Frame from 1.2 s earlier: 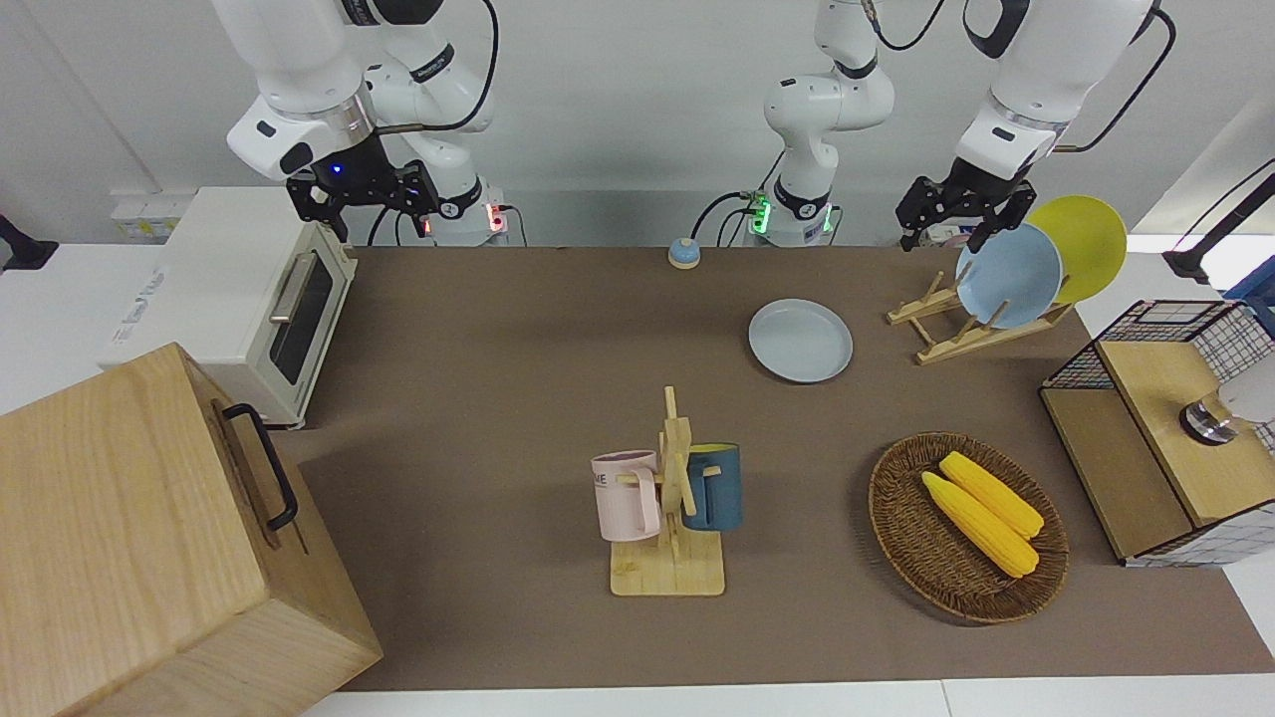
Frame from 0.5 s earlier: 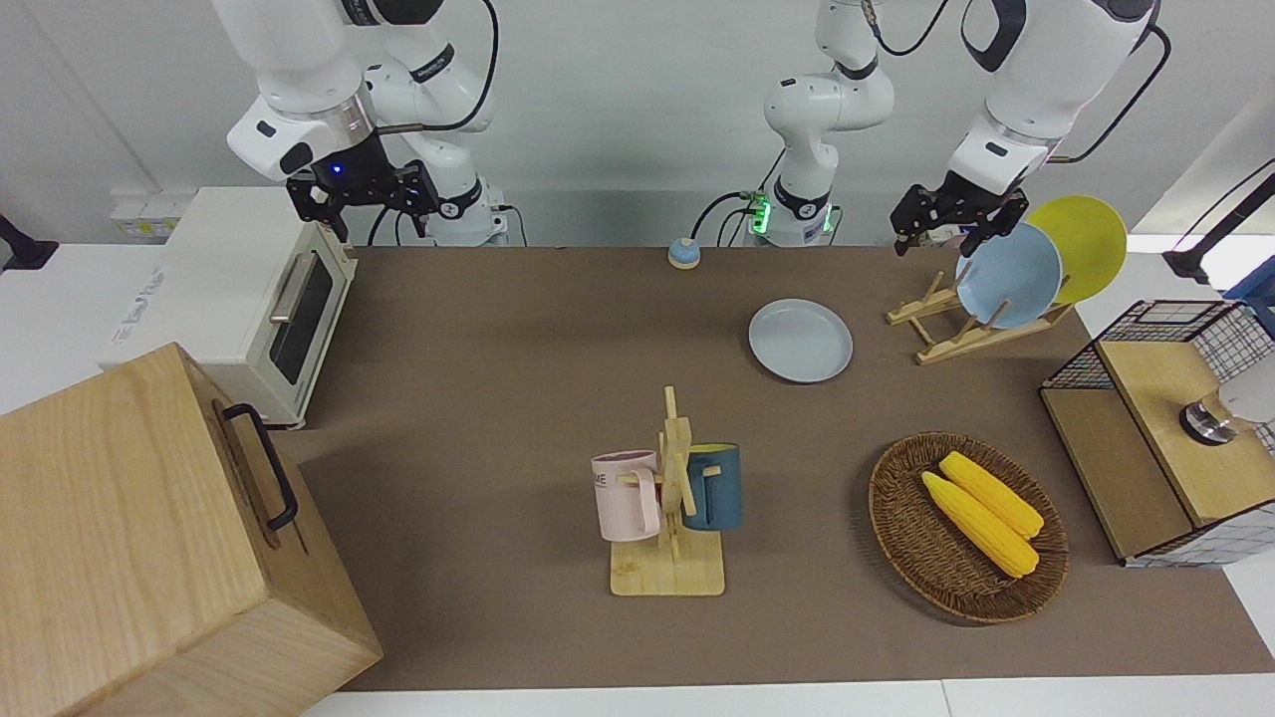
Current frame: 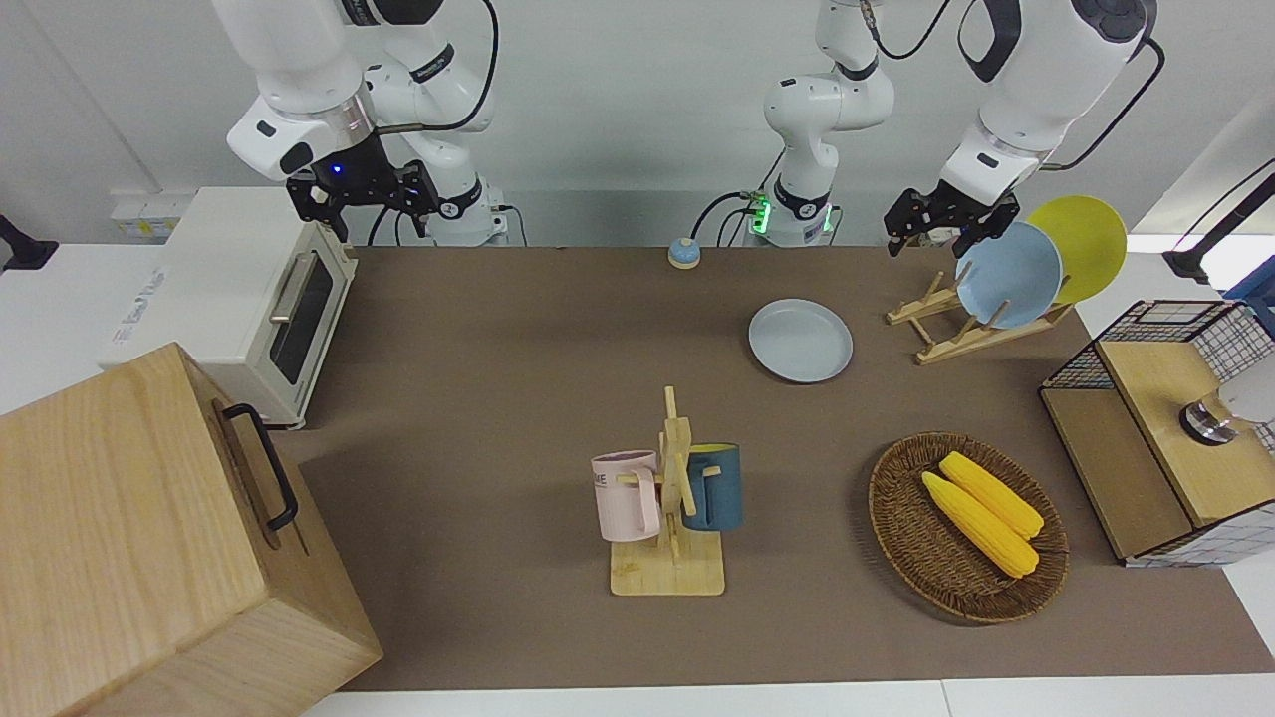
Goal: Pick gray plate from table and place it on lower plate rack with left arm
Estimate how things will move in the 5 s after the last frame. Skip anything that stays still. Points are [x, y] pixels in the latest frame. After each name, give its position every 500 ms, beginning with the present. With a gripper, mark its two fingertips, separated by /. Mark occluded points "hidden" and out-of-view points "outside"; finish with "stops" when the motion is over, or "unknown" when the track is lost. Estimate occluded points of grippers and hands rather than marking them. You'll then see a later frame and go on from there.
gray plate: [801, 341] [801, 341] [801, 341] [801, 341] [801, 341] [802, 341] [804, 341] [818, 328] [840, 294] [864, 279] [893, 272]
robot's left gripper: [889, 255]/[948, 256] [874, 286]/[928, 285] [853, 320]/[901, 317] [835, 328]/[879, 325] [830, 334]/[872, 330] [840, 337]/[854, 336] [847, 336]/[849, 336] [866, 321]/[867, 321] [898, 278]/[899, 278] [923, 255]/[924, 255] [958, 248]/[960, 248]

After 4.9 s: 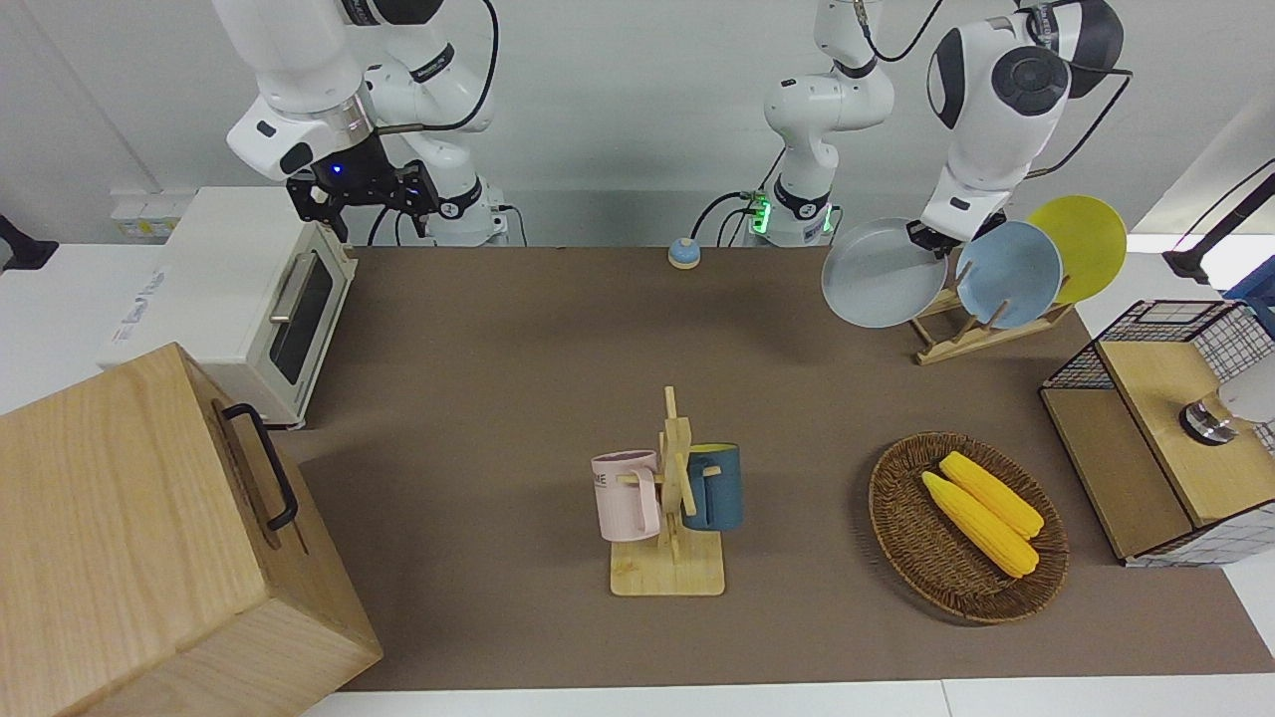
gray plate: [883, 273] [924, 270] [976, 261] [967, 274] [944, 298] stops
robot's left gripper: [947, 251]/[949, 250] [1004, 230]/[1006, 229] [1024, 225]/[1025, 224] [997, 247]/[999, 246] [979, 266]/[981, 266] [965, 276]/[991, 263] [946, 282]/[997, 257] [922, 274]/[980, 252] [887, 269]/[943, 255] [901, 263]/[959, 261] [917, 274]/[980, 276]

